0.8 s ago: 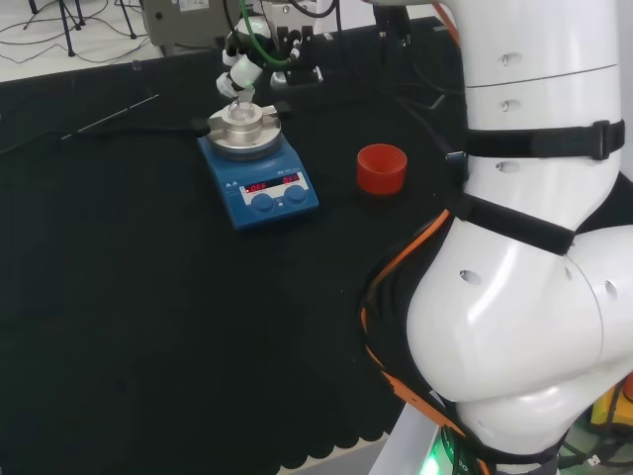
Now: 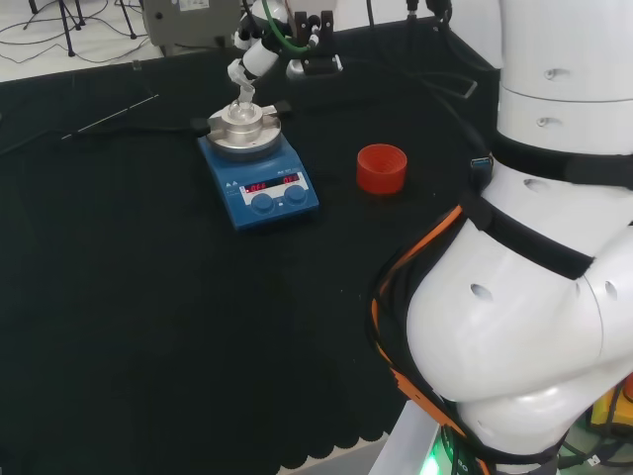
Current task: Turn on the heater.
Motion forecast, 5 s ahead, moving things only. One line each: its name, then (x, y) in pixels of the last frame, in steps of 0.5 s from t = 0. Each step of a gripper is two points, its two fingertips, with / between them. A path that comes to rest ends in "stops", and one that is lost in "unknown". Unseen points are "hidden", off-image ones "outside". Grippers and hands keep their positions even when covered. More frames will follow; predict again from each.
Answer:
robot gripper: (240, 44)/(236, 74) (261, 68)/(268, 96) (280, 94)/(297, 119) (279, 117)/(305, 141) (280, 140)/(311, 162) (277, 161)/(310, 180) (269, 177)/(305, 194) (261, 187)/(298, 201) (259, 193)/(295, 205) stops

